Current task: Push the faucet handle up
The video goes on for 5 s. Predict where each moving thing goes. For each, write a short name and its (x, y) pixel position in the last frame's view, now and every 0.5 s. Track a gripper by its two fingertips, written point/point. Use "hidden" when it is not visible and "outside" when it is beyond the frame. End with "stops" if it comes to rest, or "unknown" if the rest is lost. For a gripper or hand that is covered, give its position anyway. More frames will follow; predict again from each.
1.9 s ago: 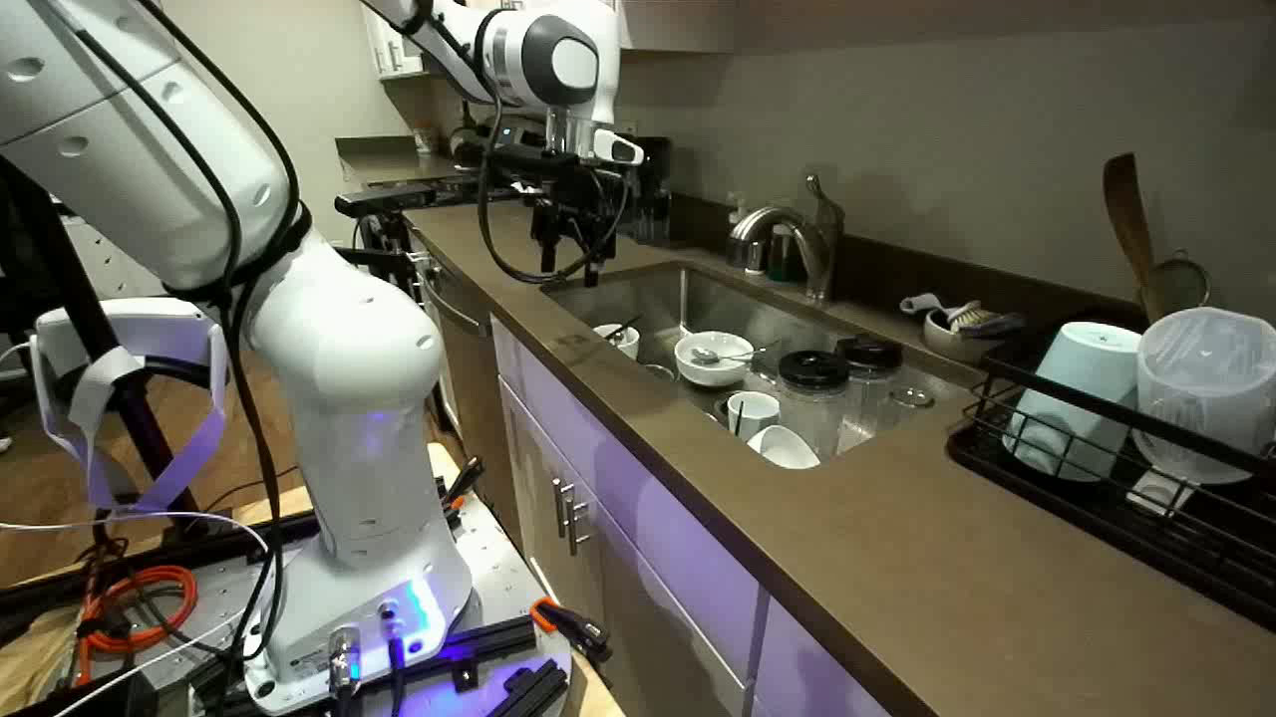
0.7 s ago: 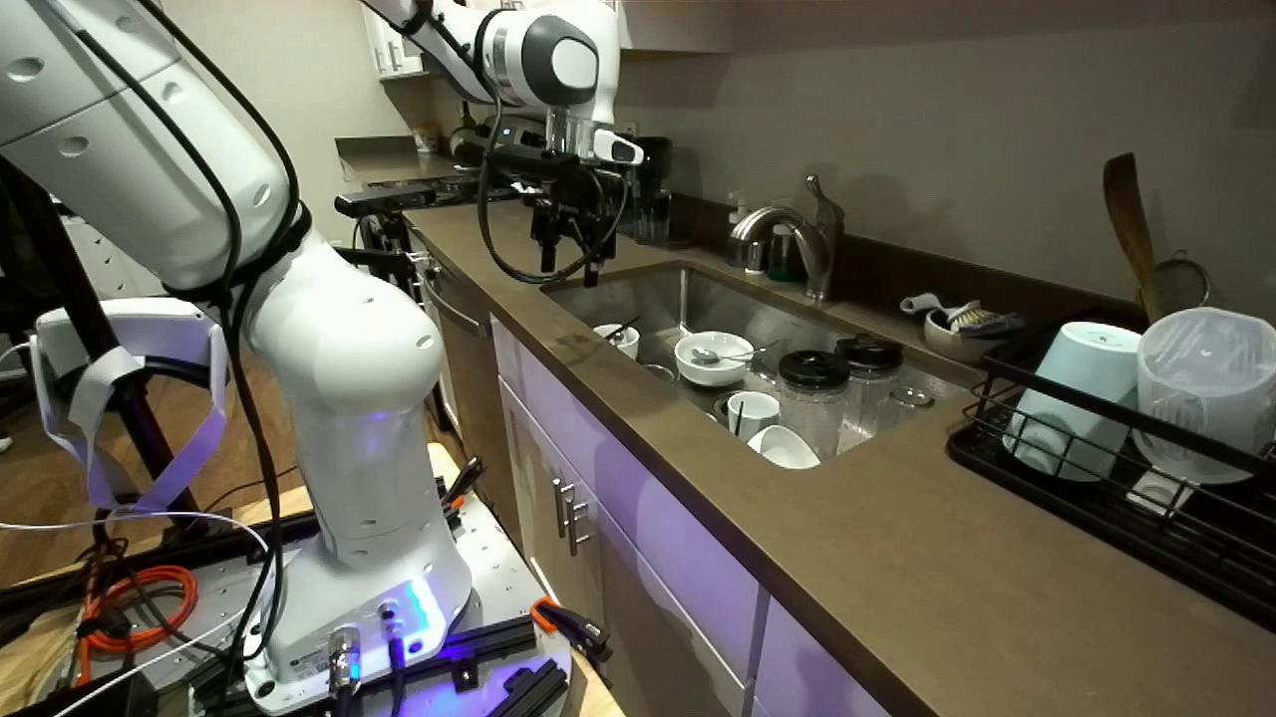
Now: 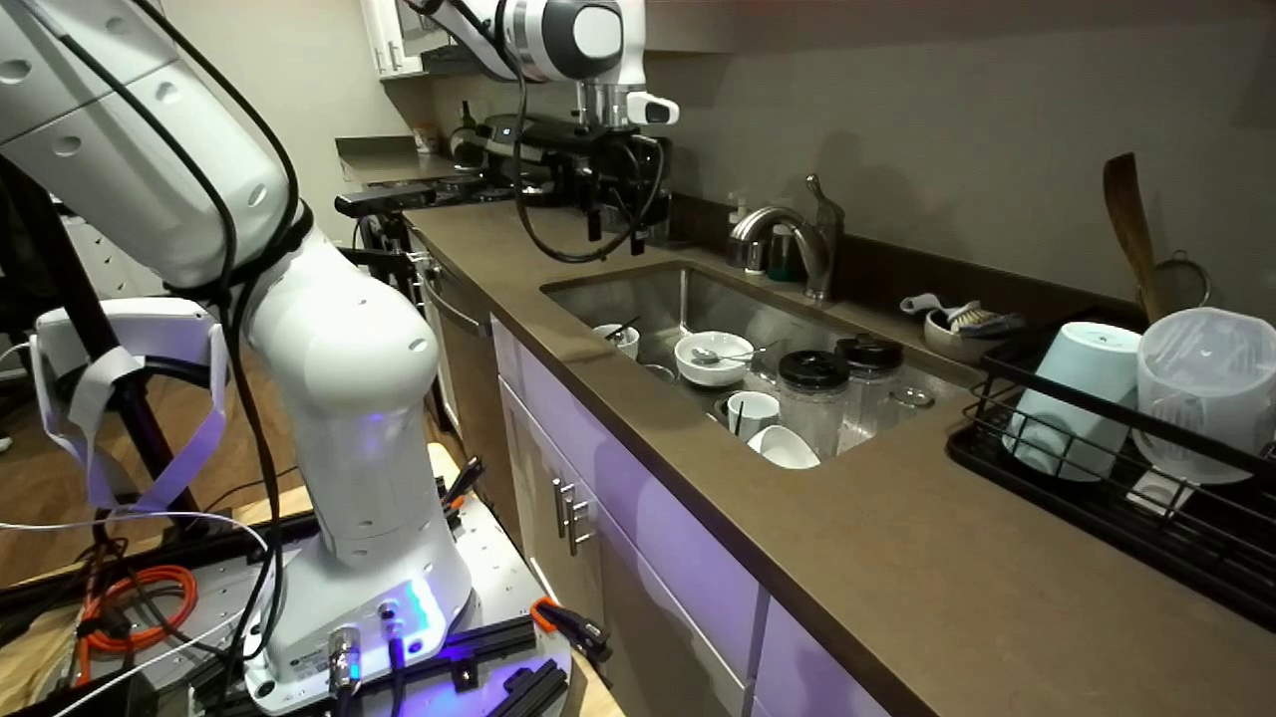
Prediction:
gripper: (636, 254)/(597, 242) (675, 227)/(636, 215) (708, 204)/(667, 198) (728, 184)/(700, 182) (750, 171)/(719, 166) (749, 173)/(709, 166) (750, 164)/(722, 159) (757, 176)/(749, 175) (780, 176)/(778, 176) (793, 183)/(792, 183) (803, 185)/(802, 185)

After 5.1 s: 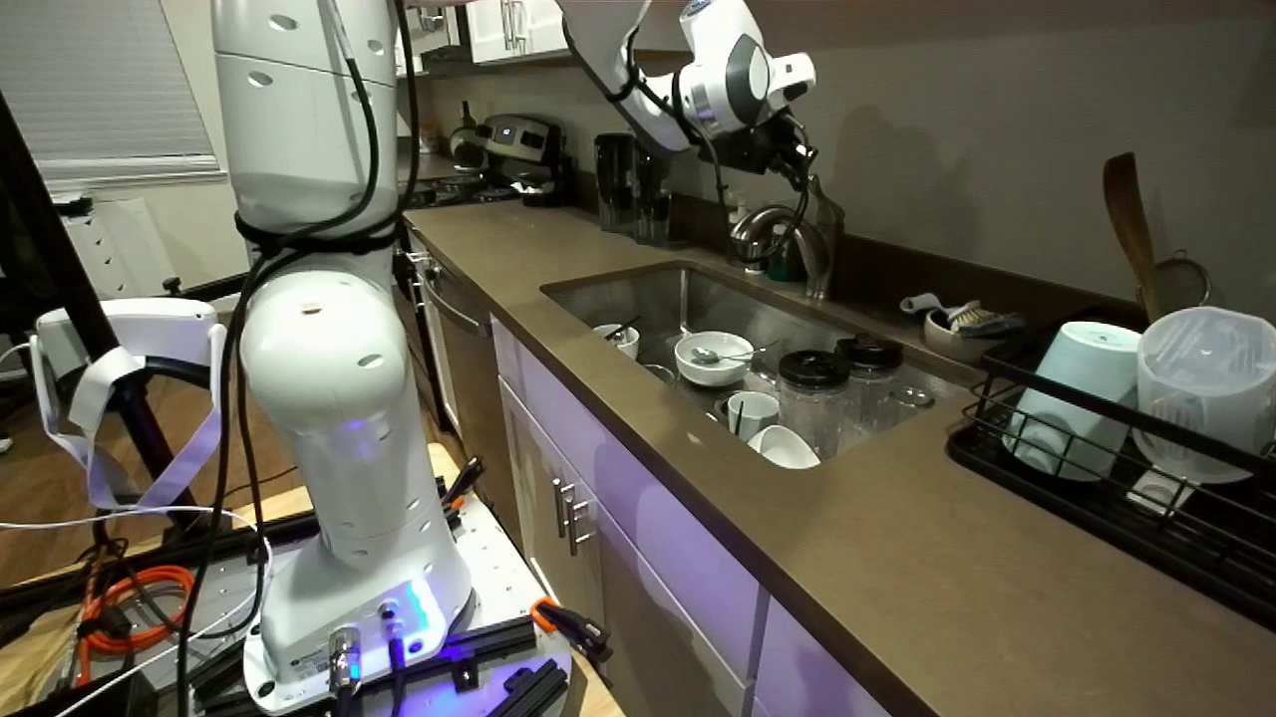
gripper: (802, 187)/(802, 187) (806, 194)/(806, 194) (813, 191)/(812, 191) (823, 195)/(823, 195) (837, 179)/(836, 179) (833, 187)/(833, 187) (825, 192)/(824, 191) (827, 188)/(827, 188) (822, 193)/(821, 193) stops

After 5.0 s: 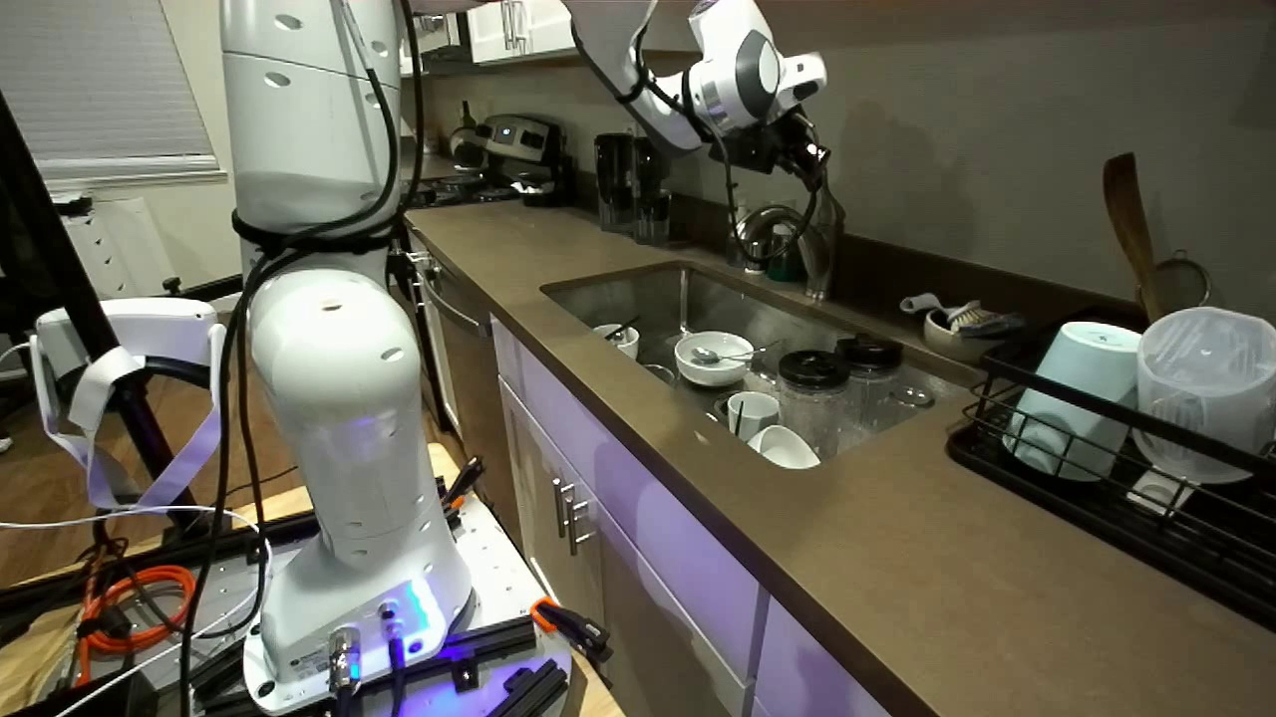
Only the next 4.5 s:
gripper: (817, 188)/(817, 188) (820, 186)/(819, 186) (827, 173)/(826, 173) (833, 158)/(833, 158) (837, 156)/(836, 156) (844, 148)/(844, 148) (841, 149)/(841, 149) (835, 140)/(834, 139) (799, 151)/(799, 150) unknown

